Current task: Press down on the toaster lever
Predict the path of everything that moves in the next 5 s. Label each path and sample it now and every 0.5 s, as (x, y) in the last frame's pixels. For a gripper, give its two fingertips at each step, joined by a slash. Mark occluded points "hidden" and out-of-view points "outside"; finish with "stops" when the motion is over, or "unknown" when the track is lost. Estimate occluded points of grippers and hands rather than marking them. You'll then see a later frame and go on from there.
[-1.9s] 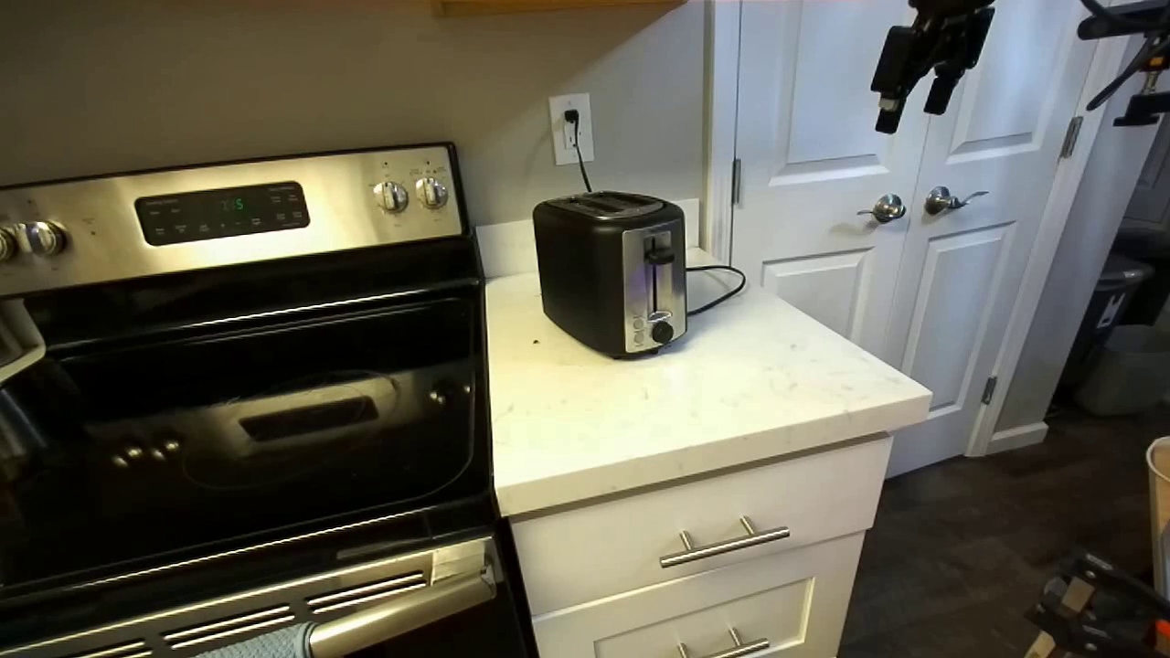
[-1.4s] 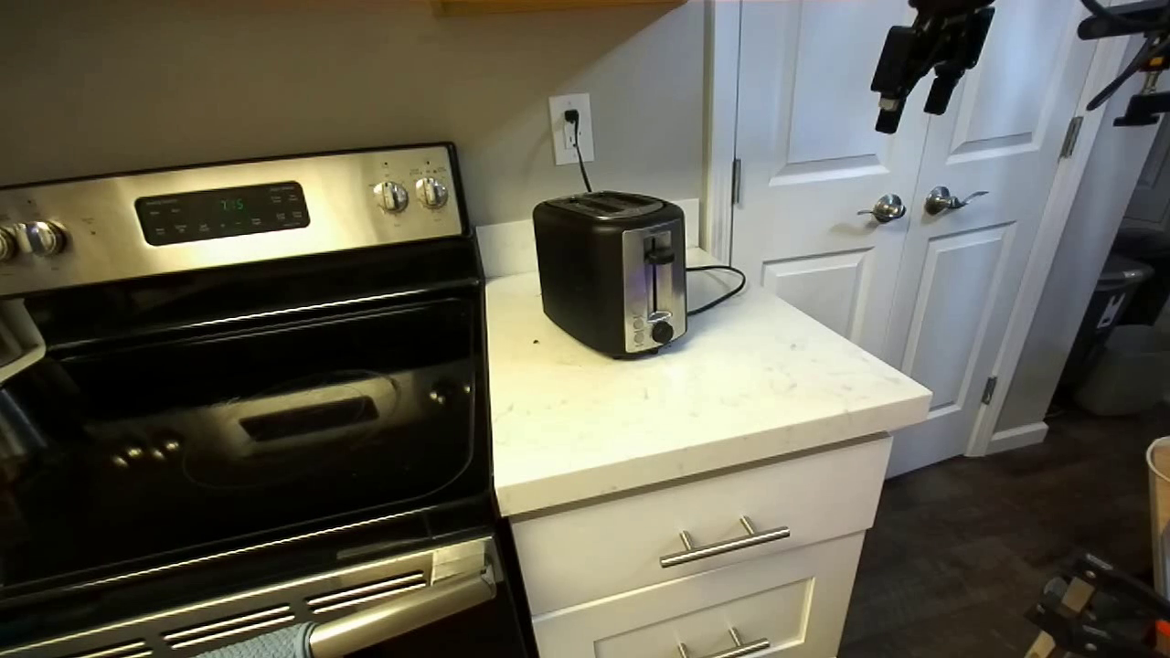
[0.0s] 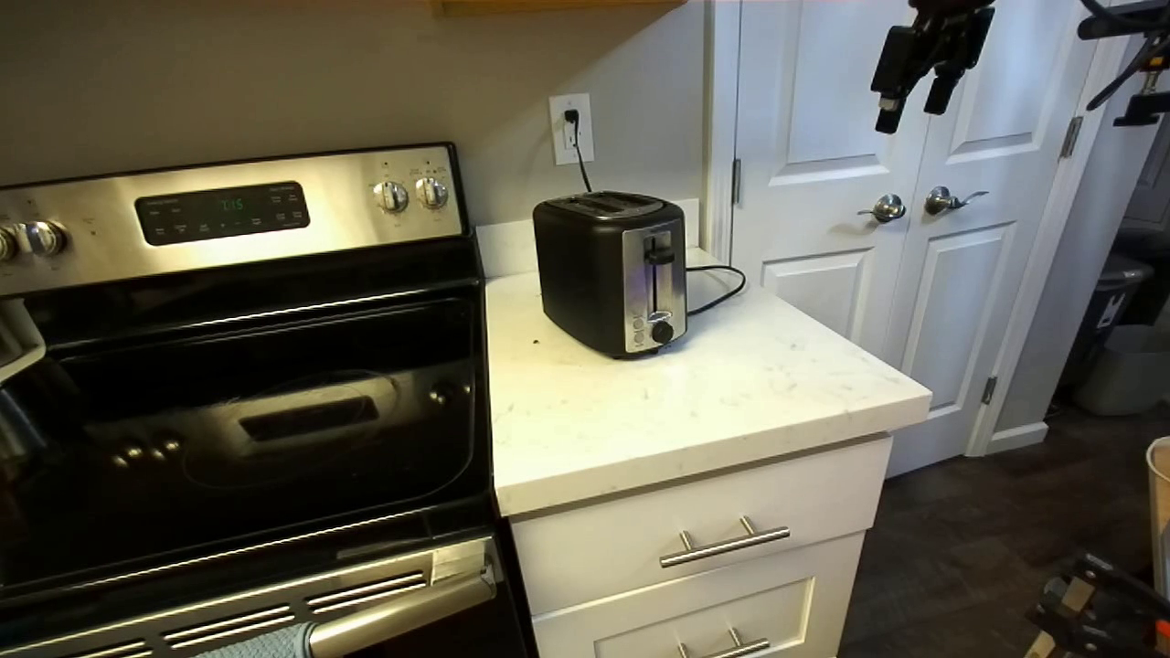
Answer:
gripper: (933, 113)/(887, 131) (933, 113)/(887, 131) (933, 113)/(887, 131) (933, 113)/(887, 131) (934, 113)/(888, 131) (921, 118)/(874, 133) (832, 124)/(788, 136) (751, 160)/(705, 173) (715, 194)/(674, 206) (698, 206)/(681, 211) (675, 216)/(675, 217)

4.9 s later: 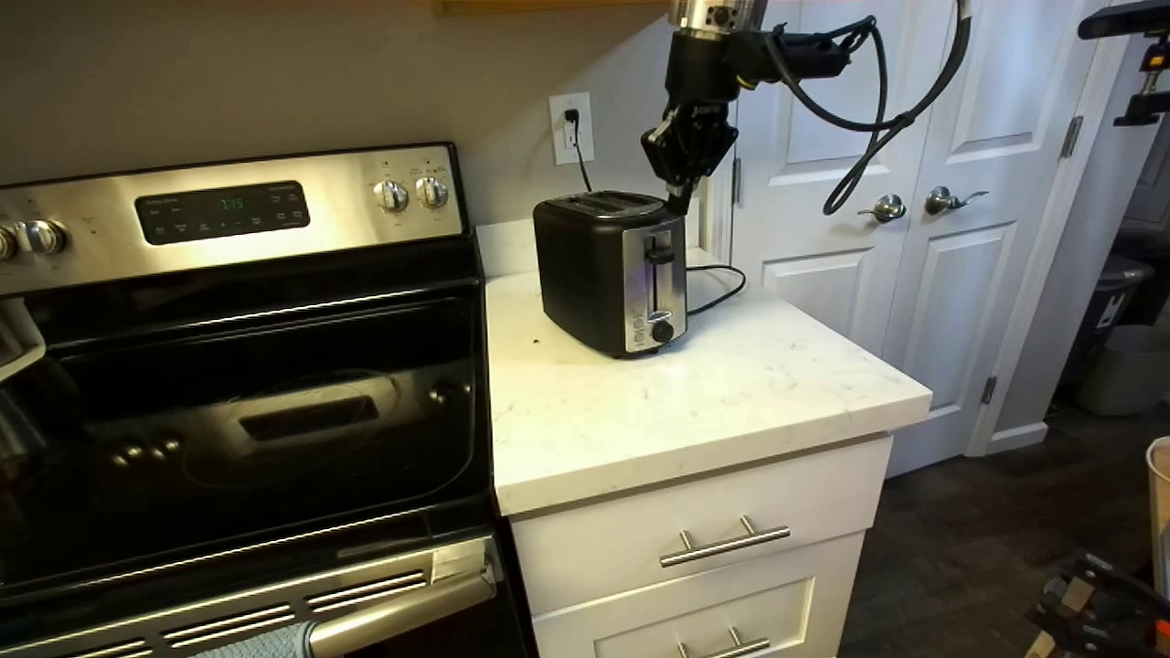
black toaster lever: (660, 256) (659, 256) (658, 256) (658, 256) (658, 256) (658, 256) (658, 257) (658, 260) (658, 266) (658, 282) (658, 296)
gripper: (677, 214)/(677, 214) (669, 220)/(668, 220) (660, 219)/(659, 220) (660, 235)/(659, 235) (664, 249)/(664, 249) (665, 250)/(665, 251) (666, 251)/(666, 251) (673, 254)/(673, 254) (673, 256)/(673, 256) (674, 282)/(673, 282) (674, 297)/(673, 297)

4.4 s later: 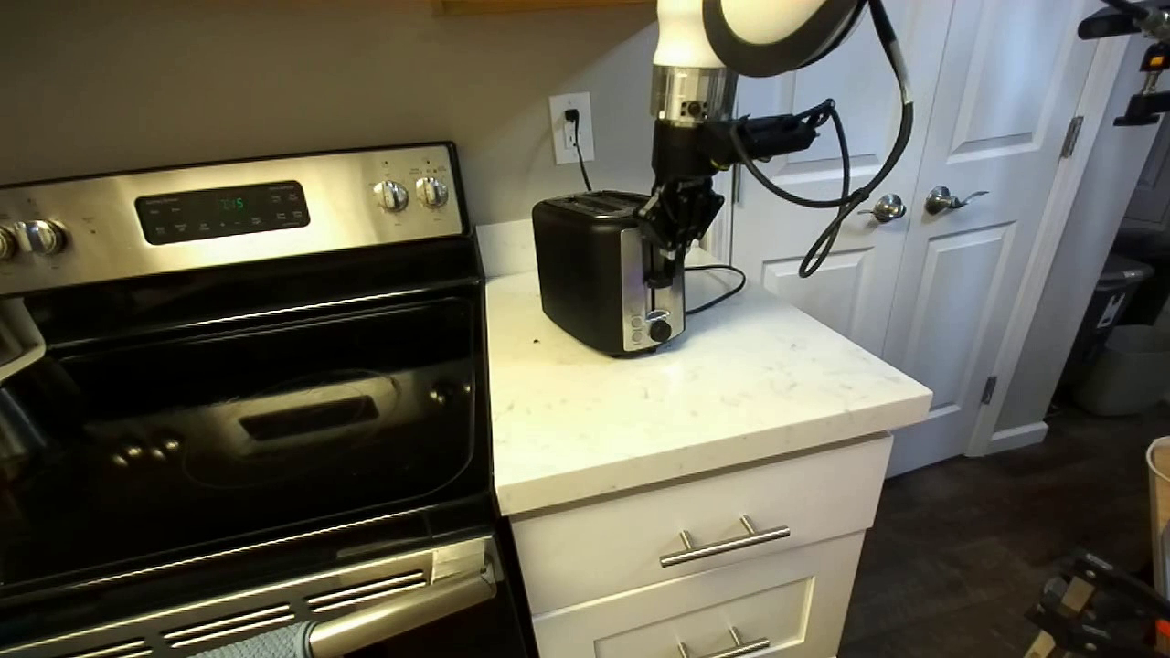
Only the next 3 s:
black toaster lever: (658, 280) (658, 293) (658, 304) stops
gripper: (674, 275)/(673, 275) (674, 297)/(673, 297) (673, 300)/(673, 300) (672, 302)/(672, 303) (672, 301)/(672, 302) (672, 300)/(672, 300) (687, 295)/(687, 295)

